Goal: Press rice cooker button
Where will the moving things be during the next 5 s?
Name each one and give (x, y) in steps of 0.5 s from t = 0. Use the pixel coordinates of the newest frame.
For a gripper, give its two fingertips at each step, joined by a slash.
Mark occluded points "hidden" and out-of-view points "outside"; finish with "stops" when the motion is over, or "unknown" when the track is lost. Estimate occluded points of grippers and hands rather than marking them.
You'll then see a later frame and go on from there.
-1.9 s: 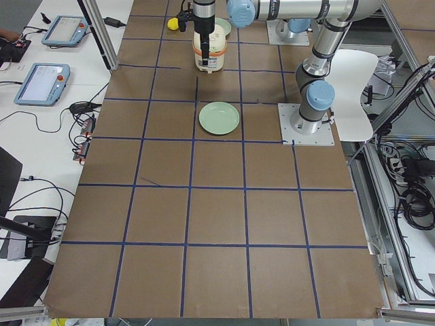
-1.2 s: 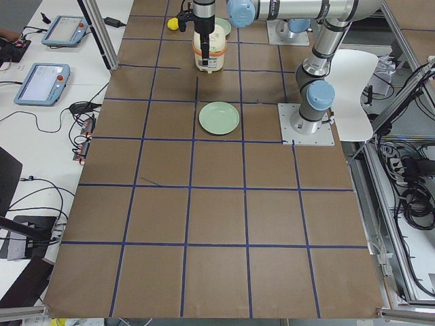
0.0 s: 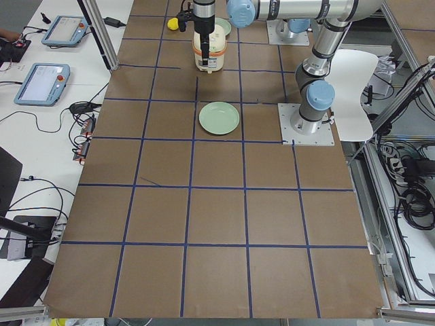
robot's right gripper: outside outside (208, 16)/(208, 16) (210, 26)/(210, 26) (209, 27)/(209, 27) (208, 27)/(208, 27) (209, 28)/(209, 28) (209, 29)/(209, 29) (208, 29)/(208, 29) (206, 18)/(206, 16) outside

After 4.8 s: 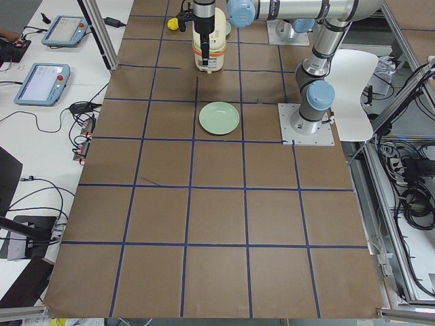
robot's right gripper: (202, 1)/outside outside outside outside stops

